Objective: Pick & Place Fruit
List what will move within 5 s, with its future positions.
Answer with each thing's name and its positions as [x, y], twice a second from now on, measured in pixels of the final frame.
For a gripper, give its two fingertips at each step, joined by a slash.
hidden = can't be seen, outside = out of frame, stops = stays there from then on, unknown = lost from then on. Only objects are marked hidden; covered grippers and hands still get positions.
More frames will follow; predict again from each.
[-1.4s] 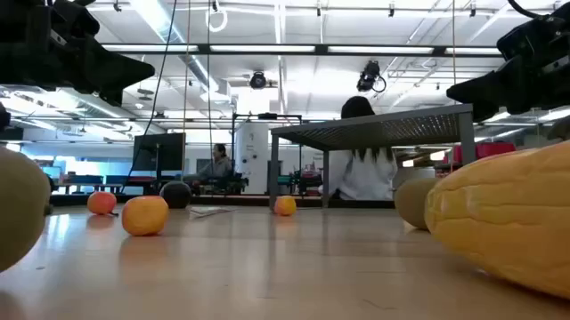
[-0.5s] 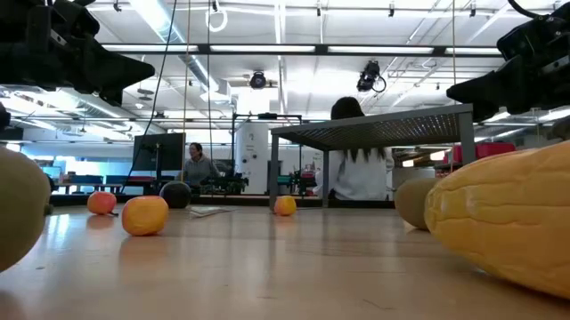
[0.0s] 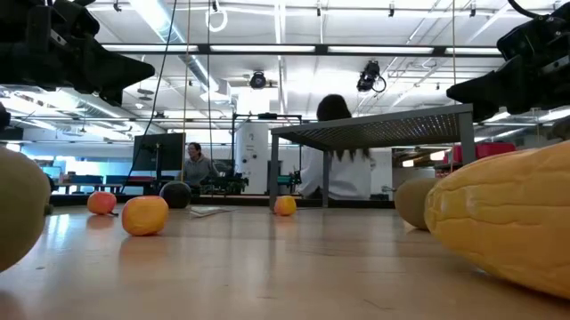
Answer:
robot's left gripper: [154, 73]/[153, 71] [154, 73]/[153, 71] [154, 73]/[153, 71] [154, 73]/[153, 71] [154, 71]/[153, 69] [149, 52]/[147, 49] [154, 49]/[152, 47] [156, 47]/[156, 45] [153, 26]/[152, 24] stops
robot's right gripper: [449, 93]/[445, 95] [449, 93]/[445, 95] [449, 93]/[445, 95] [449, 93]/[446, 95] [449, 93]/[445, 95] [444, 92]/[441, 94] [450, 55]/[446, 59] [446, 32]/[443, 36] [432, 4]/[425, 14] outside/[490, 16] outside

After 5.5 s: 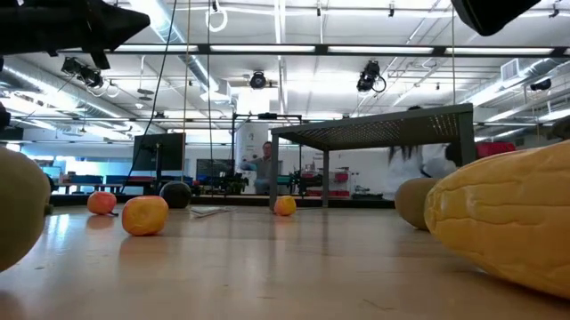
robot's left gripper: [149, 19]/[149, 17] [143, 13]/[144, 11] [141, 9]/[141, 7] [143, 12]/[143, 10] [146, 16]/[146, 14] [146, 16]/[146, 14] [147, 21]/[148, 19] [150, 28]/[151, 26] stops

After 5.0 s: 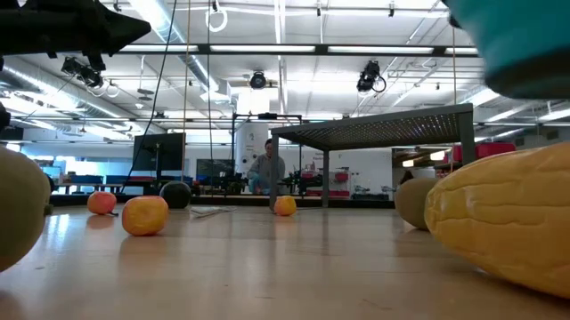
teal collapsible bowl: [540, 28] [383, 12] [359, 42] [385, 74] [403, 84] [411, 85] [414, 84] stops
robot's right gripper: outside [416, 36]/[418, 39] [383, 61]/[385, 63] [421, 88]/[423, 89] [432, 91]/[434, 92] [440, 95]/[442, 96] [445, 109]/[448, 110] [443, 102]/[453, 106] [437, 97]/[454, 104] [425, 66]/[439, 74] outside/[378, 16]

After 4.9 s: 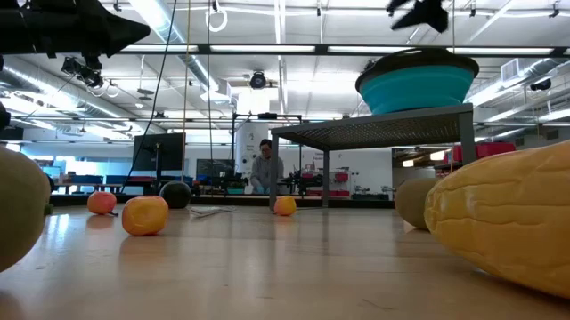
brown kiwi: [425, 204] [425, 204] [425, 204] [425, 204] [425, 204] [425, 204] [425, 204] [425, 204] [430, 202] [436, 201] [432, 184]
robot's left gripper: [149, 30]/[150, 29] [154, 47]/[155, 46] [162, 68]/[163, 67] [190, 84]/[195, 79] [194, 93]/[195, 87] [210, 54]/[213, 50] [214, 56]/[213, 51] [210, 71]/[209, 67] stops
robot's right gripper: [386, 12]/[391, 29] outside outside outside/[331, 3] outside/[313, 20] [335, 25]/[332, 63] [414, 56]/[411, 104] [443, 135]/[451, 147] [414, 171]/[433, 172] [410, 203]/[437, 207] [431, 220]/[450, 222]

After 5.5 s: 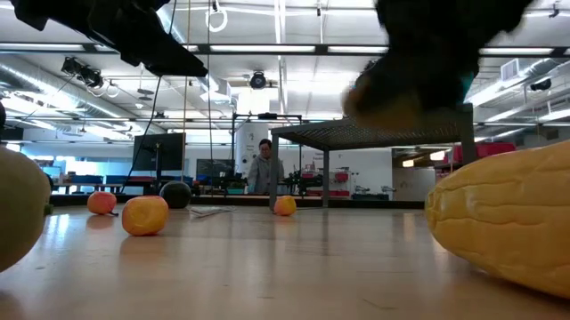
brown kiwi: [383, 101] [388, 58] [393, 23] hidden hidden hidden hidden hidden hidden hidden hidden
robot's left gripper: [208, 72]/[204, 66] [208, 72]/[203, 64] [207, 72]/[203, 64] [207, 72]/[203, 64] [207, 71]/[202, 63] [207, 71]/[202, 63] [215, 57]/[211, 52] [224, 54]/[221, 51] [222, 61]/[218, 54] [208, 89]/[204, 81] [207, 86]/[203, 78]
robot's right gripper: [355, 108]/[368, 126] outside [378, 41]/[396, 43] [374, 46]/[397, 48] outside/[355, 8] outside/[433, 65] [449, 27]/[485, 130] [447, 86]/[500, 163] [462, 153]/[503, 208] [499, 230]/[518, 264] outside

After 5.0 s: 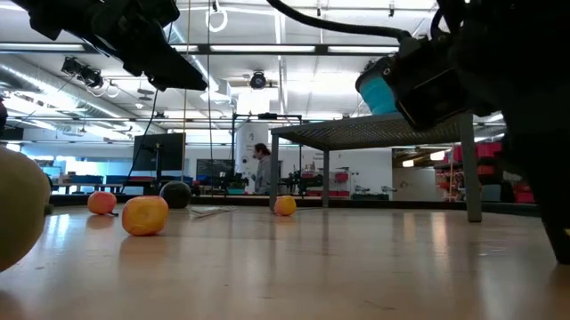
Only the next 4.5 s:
large yellow papaya: hidden hidden hidden hidden hidden hidden hidden [566, 215] [550, 213] [529, 213]
robot's left gripper: [207, 86]/[203, 78] [208, 84]/[204, 77] [202, 85]/[195, 73] [196, 98]/[192, 86] [193, 103]/[193, 91] [188, 99]/[193, 87] [184, 102]/[191, 89] [200, 127]/[208, 115] [206, 136]/[215, 124] [208, 131]/[216, 121]
robot's right gripper: outside [415, 213]/[431, 229] [301, 156]/[313, 159] [547, 71]/[437, 139] outside/[544, 123] outside/[545, 134] outside/[558, 205] outside/[533, 178] outside/[526, 206] outside/[505, 196]

